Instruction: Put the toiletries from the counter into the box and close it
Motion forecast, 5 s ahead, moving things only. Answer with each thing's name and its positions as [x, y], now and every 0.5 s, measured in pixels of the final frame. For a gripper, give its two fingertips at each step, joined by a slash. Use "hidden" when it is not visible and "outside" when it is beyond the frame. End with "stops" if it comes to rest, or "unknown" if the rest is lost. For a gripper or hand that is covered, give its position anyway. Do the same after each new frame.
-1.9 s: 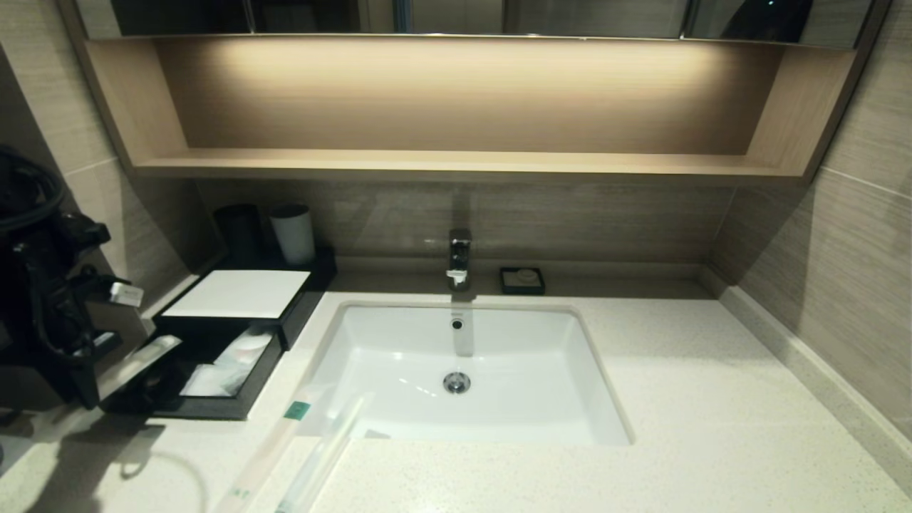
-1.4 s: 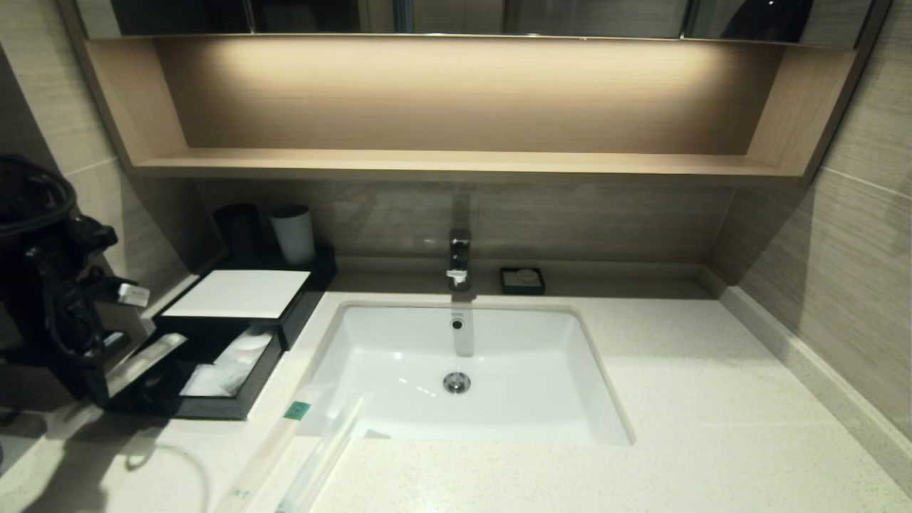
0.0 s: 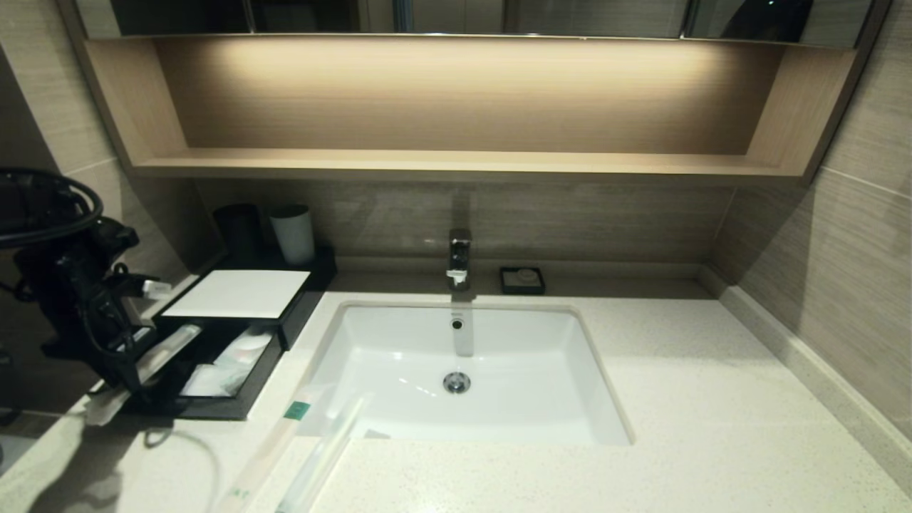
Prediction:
small white wrapped toiletry packet: [142, 373] [145, 371] [152, 367] [157, 363] [160, 360] [164, 358] [167, 361] [169, 365] stops
robot's left gripper: [125, 389]/[131, 390] [133, 386]/[139, 387] [147, 375]/[153, 376] [154, 368]/[160, 369] [158, 363]/[164, 363] [164, 358]/[169, 359] [164, 359]/[170, 360] [149, 356]/[185, 361] [133, 339]/[188, 346] [140, 321]/[178, 324] [174, 363]/[176, 363]

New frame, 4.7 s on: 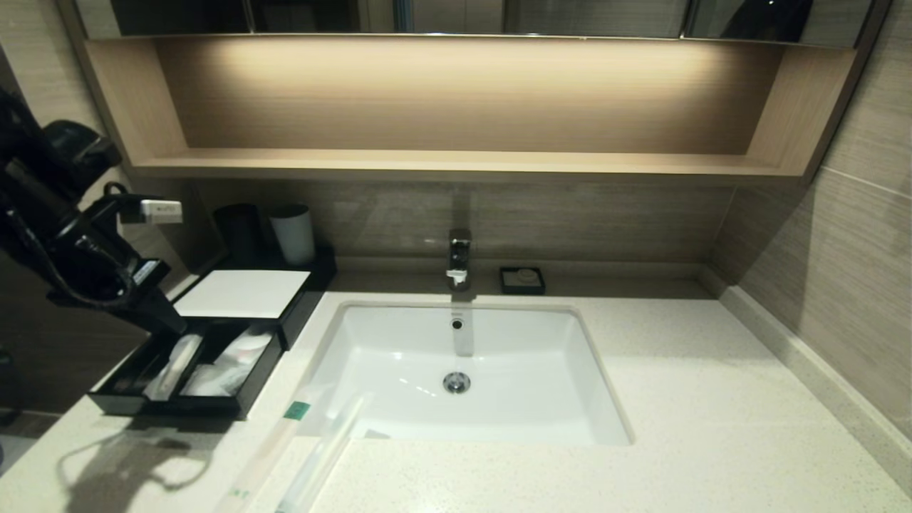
robot's left gripper: [160, 329]/[179, 330] [186, 386]/[187, 386] [236, 463]/[238, 464] [253, 504]/[255, 505] outside outside outside outside [220, 499]/[222, 500] outside outside

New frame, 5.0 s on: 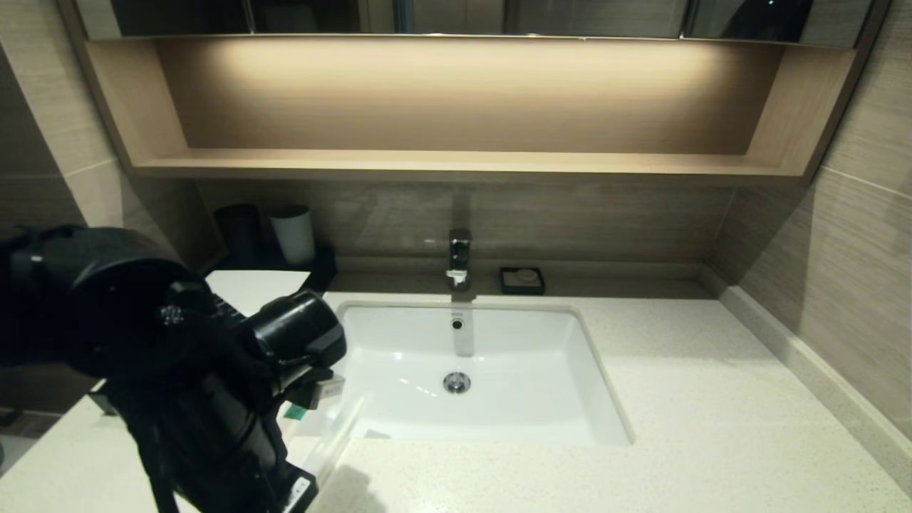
robot's left gripper: outside [300, 504]/[302, 505] [333, 456]/[335, 457] [361, 403]/[363, 404] [352, 386]/[354, 386] [346, 383]/[347, 383] [348, 385]/[350, 385] [347, 400]/[349, 401] [348, 409]/[349, 409] [339, 404]/[363, 414] [330, 397]/[378, 417]

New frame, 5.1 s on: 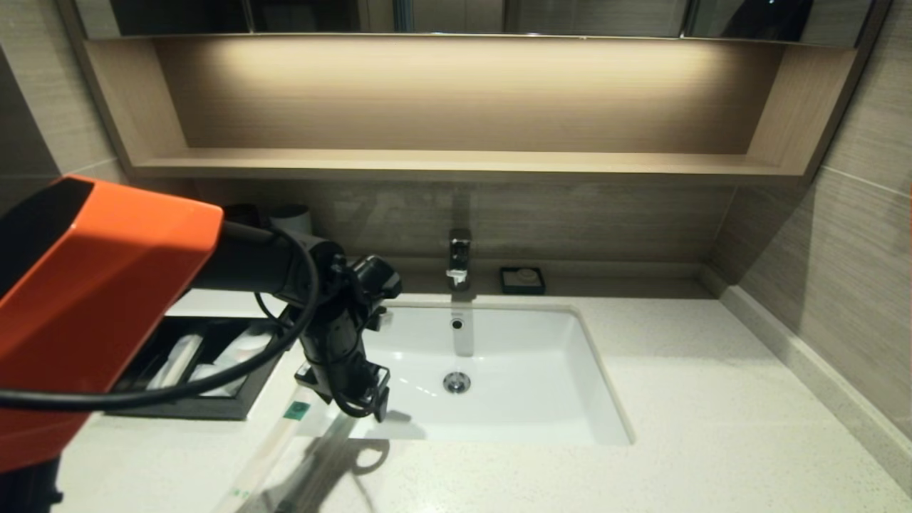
long wrapped white toothbrush: [323, 457] [323, 457] [323, 457] [323, 457] [323, 457] [318, 457] [309, 452] [275, 429] [216, 403] [158, 390] [131, 388]
robot's left gripper: [328, 398]/[379, 419] [324, 402]/[382, 426] [321, 406]/[381, 431] [319, 407]/[380, 432] [326, 414]/[369, 431] [345, 423]/[348, 425] [344, 414]/[347, 415] [323, 376]/[327, 377] [266, 338]/[270, 339] [204, 327]/[207, 328] [160, 330]/[164, 330]

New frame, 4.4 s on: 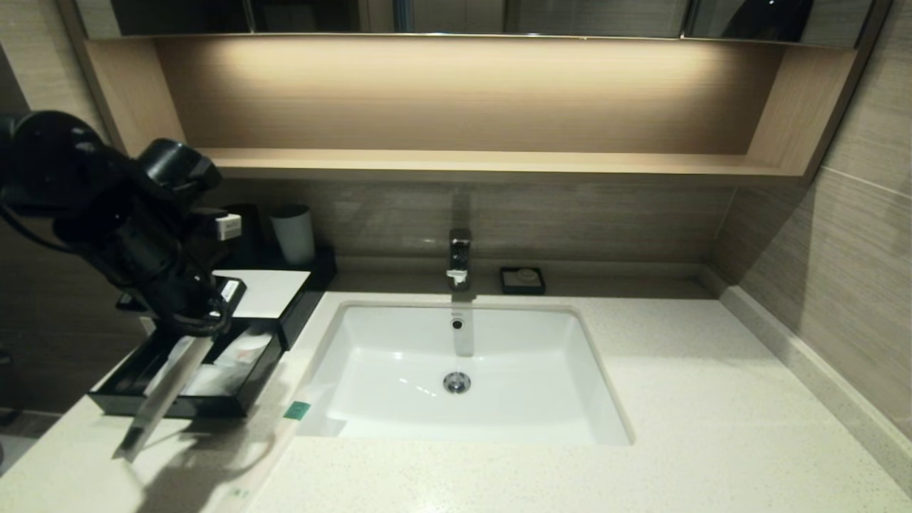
long wrapped white toothbrush: [164, 390] [136, 388] [108, 386] [93, 387] [81, 393] [83, 395] [89, 395] [107, 390] [120, 388] [126, 387] [130, 386]
robot's left gripper: [216, 328]/[220, 329] [164, 329]/[168, 329] [152, 331]/[156, 331] [137, 331]/[141, 331] [136, 341]/[140, 342] [137, 351]/[140, 351] [141, 355]/[145, 356] [160, 358]/[163, 359] [167, 354]/[170, 355] stops

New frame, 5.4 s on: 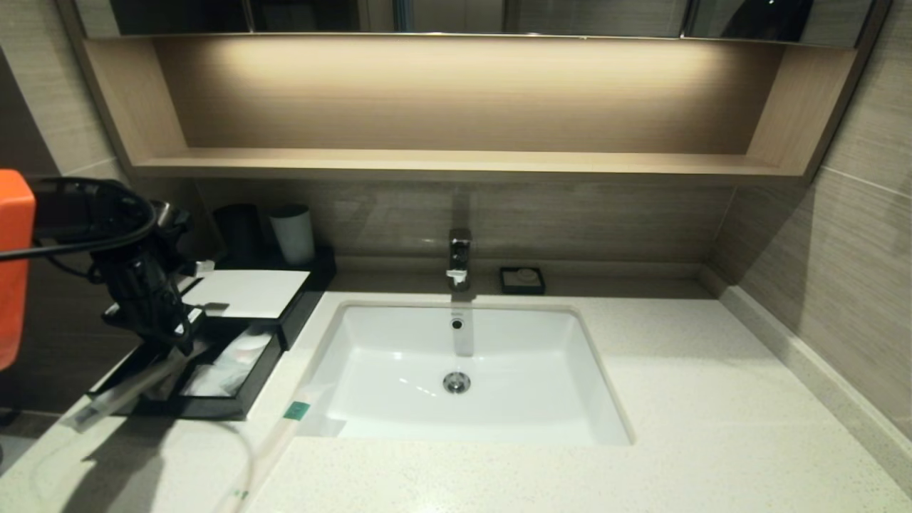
robot's left gripper: [158, 346]/[186, 353] [145, 337]/[197, 351] [106, 307]/[174, 327] [26, 326]/[105, 352] [35, 371]/[107, 391] [51, 390]/[102, 410] [79, 411]/[82, 412] [86, 402]/[87, 402] [70, 401]/[72, 402] [62, 416]/[64, 417] [64, 429]/[65, 430]

